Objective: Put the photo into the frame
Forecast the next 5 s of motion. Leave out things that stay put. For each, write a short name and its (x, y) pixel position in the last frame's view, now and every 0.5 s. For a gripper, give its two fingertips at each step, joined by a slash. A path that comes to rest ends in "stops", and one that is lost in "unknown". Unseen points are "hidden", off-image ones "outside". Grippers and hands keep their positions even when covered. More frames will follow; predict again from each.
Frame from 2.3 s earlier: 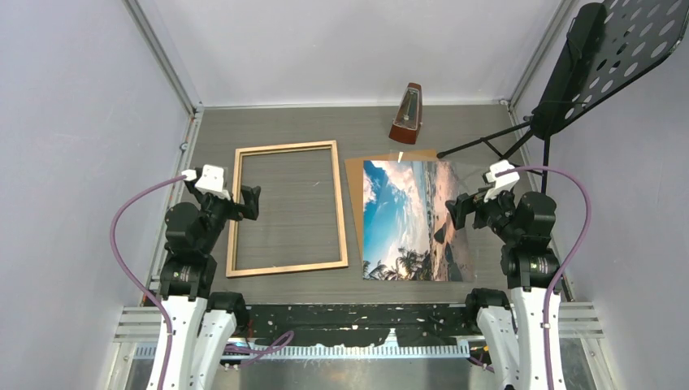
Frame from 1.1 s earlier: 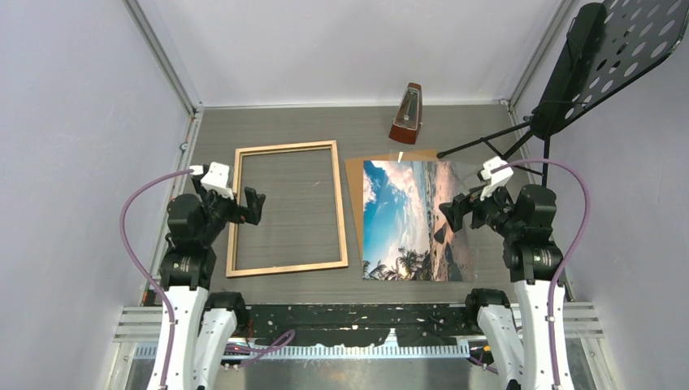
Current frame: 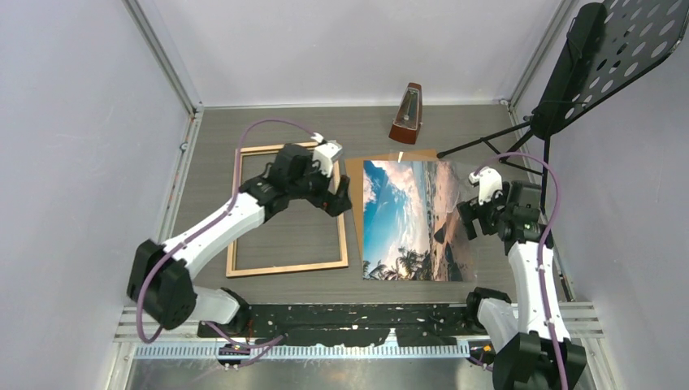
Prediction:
robot's left gripper: (329, 188)/(352, 205) (362, 206)/(384, 216) (377, 208)/(400, 217) (374, 211)/(399, 219) (380, 214)/(404, 223) stops
robot's right gripper: (464, 224)/(492, 210) (474, 234)/(501, 227) (484, 222)/(508, 220) (484, 215)/(505, 217) (484, 214)/(503, 218) (479, 210)/(497, 214) (473, 203)/(488, 207) (467, 202)/(481, 204) (468, 207)/(481, 207) (470, 212)/(483, 213) (474, 217)/(489, 219)

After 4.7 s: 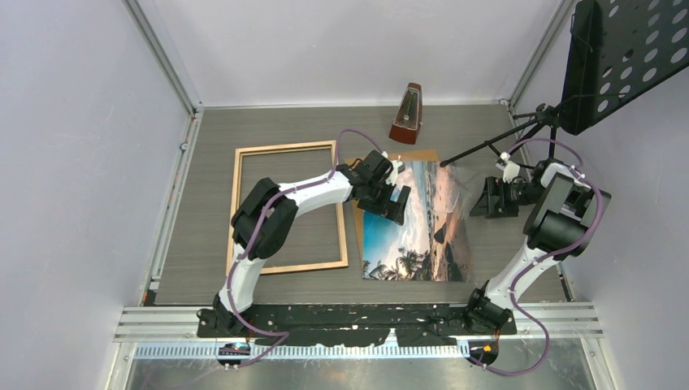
robot's left gripper: (379, 214)/(403, 223) (379, 214)/(404, 223) (379, 215)/(403, 223) (377, 215)/(401, 223) (376, 215)/(401, 223) (376, 215)/(401, 222) (377, 215)/(401, 223) (377, 216)/(402, 224) (380, 220)/(403, 228) (377, 214)/(398, 224) (357, 194)/(379, 204)
robot's right gripper: (472, 214)/(487, 216) (473, 217)/(488, 219) (466, 221)/(481, 221) (467, 216)/(479, 216) (467, 209)/(477, 210) (467, 210)/(474, 214) (466, 209)/(471, 213) (468, 207)/(471, 209) (471, 208)/(472, 208) (465, 211)/(465, 211) (464, 207)/(464, 207)

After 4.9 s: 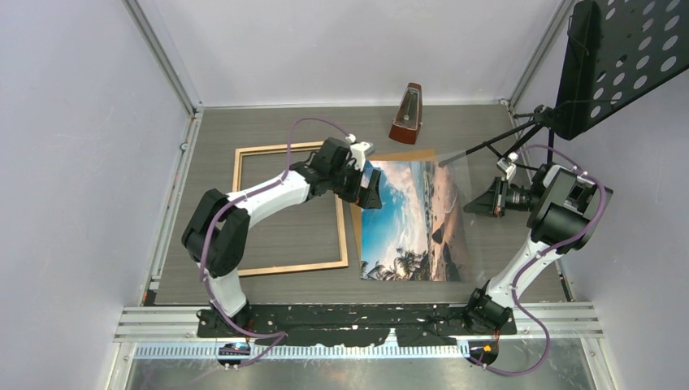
clear plastic sheet: (423, 218) (425, 217) (428, 212) (430, 206) (433, 200) (437, 194) (441, 188) (434, 177) (428, 169) (424, 164) (422, 163)
robot's left gripper: (359, 196)/(381, 206) (353, 189)/(375, 199) (351, 183)/(374, 193) (346, 181)/(369, 191) (336, 171)/(359, 181) (337, 174)/(358, 186) (340, 170)/(361, 183) (336, 162)/(356, 175) (345, 158)/(359, 170) (363, 157)/(370, 168) (376, 161)/(380, 173)
robot's right gripper: (464, 208)/(464, 208) (465, 204)/(465, 204) (471, 199)/(471, 199) (477, 198)/(477, 198) (481, 192)/(481, 191) (480, 187)/(481, 186) (476, 175)/(476, 174) (460, 155)/(461, 155) (456, 134)/(457, 134) (456, 124)/(457, 124) (456, 124)/(457, 124)

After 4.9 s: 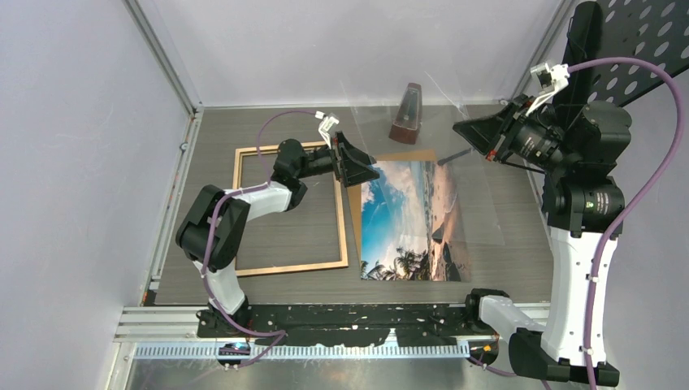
clear plastic sheet: (422, 163) (421, 165) (421, 166) (404, 173) (375, 182) (338, 191) (300, 201) (294, 204) (290, 207) stops
robot's left gripper: (375, 161)/(379, 173) (381, 159)/(382, 171) (381, 165)/(381, 167) (371, 172)/(371, 172) (350, 165)/(350, 165) (309, 174)/(309, 174) (267, 188)/(268, 188) (260, 193)/(261, 193) (261, 194)/(261, 194) (249, 188)/(249, 188) (238, 186)/(238, 186)
robot's right gripper: (456, 124)/(456, 124) (458, 128)/(459, 127) (460, 128)/(460, 128) (461, 128)/(462, 128) (447, 145)/(464, 139) (446, 150)/(465, 142) (443, 155)/(462, 148) (416, 167)/(434, 158) (385, 192)/(399, 180) (374, 200)/(388, 186) (375, 199)/(389, 186)

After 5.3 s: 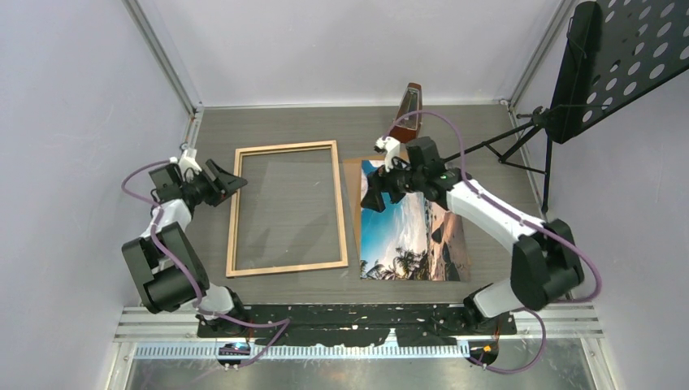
clear plastic sheet: (289, 208) (289, 208) (289, 208) (289, 208) (289, 208) (292, 208) (298, 207) (301, 204) (299, 189) (298, 185) (297, 184)
robot's left gripper: (236, 190)/(246, 181) (241, 208)/(256, 194) (244, 213)/(259, 200) (248, 220)/(262, 207) (249, 220)/(263, 207) (253, 220)/(266, 208) (258, 220)/(271, 209) (252, 210)/(268, 200) (225, 195)/(248, 187) (228, 209)/(250, 199) (229, 211)/(250, 201)
robot's right gripper: (363, 204)/(379, 189) (351, 211)/(368, 205) (343, 213)/(358, 211) (339, 212)/(352, 211) (338, 211)/(346, 212) (338, 204)/(343, 206) (340, 204)/(342, 205) (342, 200)/(342, 200) (333, 177)/(333, 177) (330, 173)/(330, 173) (330, 172)/(330, 172)

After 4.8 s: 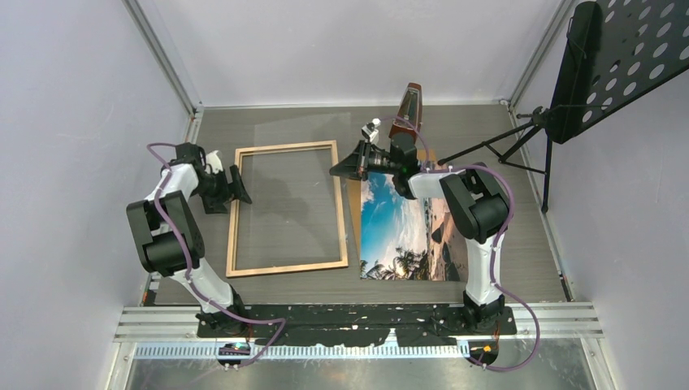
robot's left gripper: (229, 211)/(250, 201) (232, 214)/(252, 204) (240, 218)/(259, 208) (238, 204)/(260, 195) (236, 201)/(260, 192) (226, 187)/(251, 180) (230, 197)/(252, 189) (228, 204)/(238, 200) (234, 213)/(241, 210) stops

